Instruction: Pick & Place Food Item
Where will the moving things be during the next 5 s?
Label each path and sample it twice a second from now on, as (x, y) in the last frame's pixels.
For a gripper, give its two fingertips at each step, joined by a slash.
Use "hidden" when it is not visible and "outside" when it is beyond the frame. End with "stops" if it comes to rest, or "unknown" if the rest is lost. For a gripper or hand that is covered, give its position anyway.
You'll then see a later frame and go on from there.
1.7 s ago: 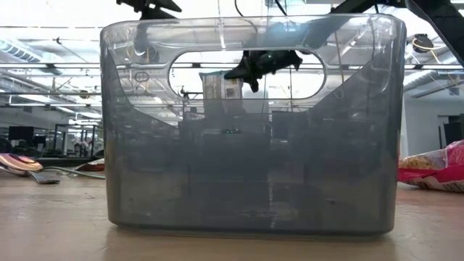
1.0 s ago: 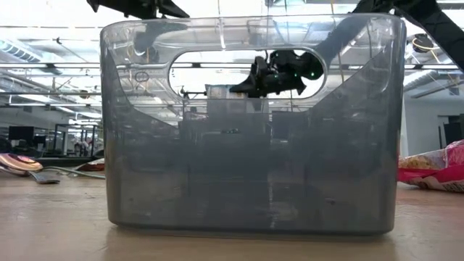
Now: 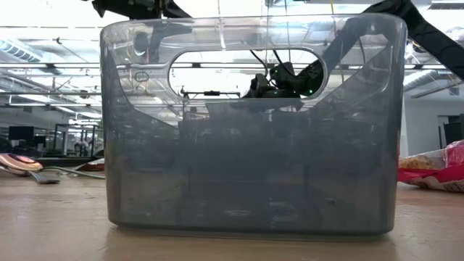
robot's left gripper: (192, 29)/(194, 20) (192, 31)/(194, 22) (192, 31)/(194, 22) (192, 31)/(194, 22) (198, 38)/(200, 28) (201, 36)/(203, 26) (199, 38)/(201, 28) (183, 43)/(186, 33) (172, 23)/(175, 12) (151, 48)/(156, 36) (129, 49)/(134, 38)
robot's right gripper: (232, 98)/(232, 98) (231, 102)/(231, 102) (231, 105)/(231, 105) (231, 111)/(231, 111) (231, 112)/(231, 112) (231, 111)/(231, 114) (231, 107)/(231, 111) (235, 76)/(235, 81) (224, 32)/(222, 41) outside/(202, 7) outside

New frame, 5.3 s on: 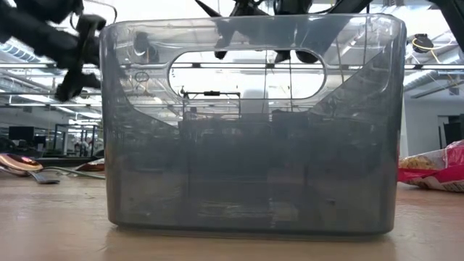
spoon with teal patterned handle: hidden hidden hidden hidden hidden hidden hidden hidden (162, 99) (171, 83) (185, 55)
robot's left gripper: (119, 96)/(124, 84) (104, 134)/(112, 125) (98, 150)/(107, 144) (89, 162)/(98, 157) (99, 167)/(107, 162) (99, 171)/(107, 166) (109, 167)/(110, 166) (113, 162)/(114, 162) (140, 106)/(140, 106) (158, 51)/(158, 51) (168, 37)/(168, 37)
robot's right gripper: outside outside outside outside outside outside outside outside outside outside/(203, 6) outside

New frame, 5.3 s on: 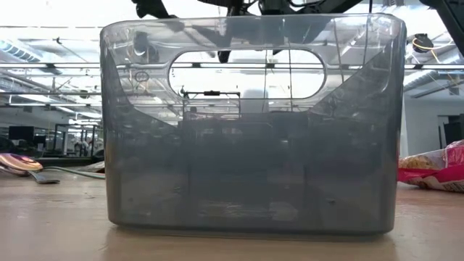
spoon with teal patterned handle: (193, 38) (191, 45) (191, 47) (191, 48) (191, 49) (191, 48) (191, 48) (191, 47) (198, 43) (214, 20) hidden
robot's left gripper: (173, 21)/(173, 21) (178, 24)/(178, 24) (175, 31)/(175, 30) (175, 31)/(175, 31) (176, 31)/(176, 31) (176, 31)/(176, 30) (176, 32)/(176, 31) (175, 35)/(176, 32) (161, 16)/(162, 14) outside (130, 3)/outside
robot's right gripper: outside/(197, 17) outside/(191, 18) (196, 10)/(195, 30) (190, 17)/(191, 38) (190, 25)/(191, 42) (190, 33)/(190, 36) (191, 35)/(191, 36) (191, 36)/(191, 37) (195, 36)/(195, 37) (224, 2)/(224, 3) outside

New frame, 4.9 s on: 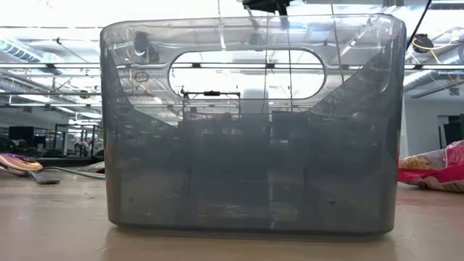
spoon with teal patterned handle: hidden (236, 16) (249, 43) (252, 48) (252, 48) (252, 46) (253, 41) (254, 36) hidden hidden hidden
robot's left gripper: outside (146, 29)/(147, 19) (165, 28)/(164, 16) (172, 64)/(173, 53) (148, 112)/(147, 104) (166, 140)/(165, 134) (183, 139)/(182, 131) (183, 118)/(183, 106) (153, 50)/(154, 35) (139, 41)/(139, 29) (110, 21)/(101, 4)
robot's right gripper: outside/(246, 1) (237, 12)/(237, 13) (249, 44)/(250, 45) (251, 44)/(251, 45) (251, 44)/(251, 45) (254, 39)/(254, 40) (255, 36)/(255, 37) (252, 18)/(252, 19) outside outside outside

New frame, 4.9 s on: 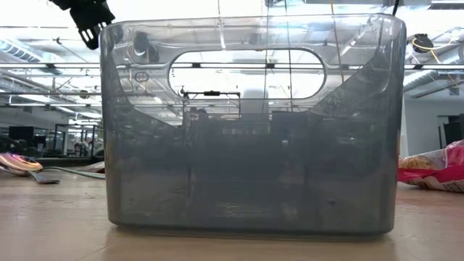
spoon with teal patterned handle: hidden hidden (246, 5) (252, 17) (258, 42) (256, 72) (254, 85) (252, 87) (246, 53) hidden hidden
robot's left gripper: (114, 20)/(106, 2) (116, 27)/(109, 12) (131, 23)/(125, 10) (131, 23)/(126, 9) (133, 25)/(128, 11) (136, 33)/(132, 21) (139, 41)/(135, 29) (140, 40)/(135, 29) (138, 38)/(133, 26) outside outside
robot's right gripper: outside outside (244, 5)/(246, 6) (248, 32)/(249, 34) (249, 70)/(251, 72) (241, 83)/(242, 85) (237, 95)/(238, 96) (237, 98)/(239, 99) (227, 61)/(228, 62) outside outside

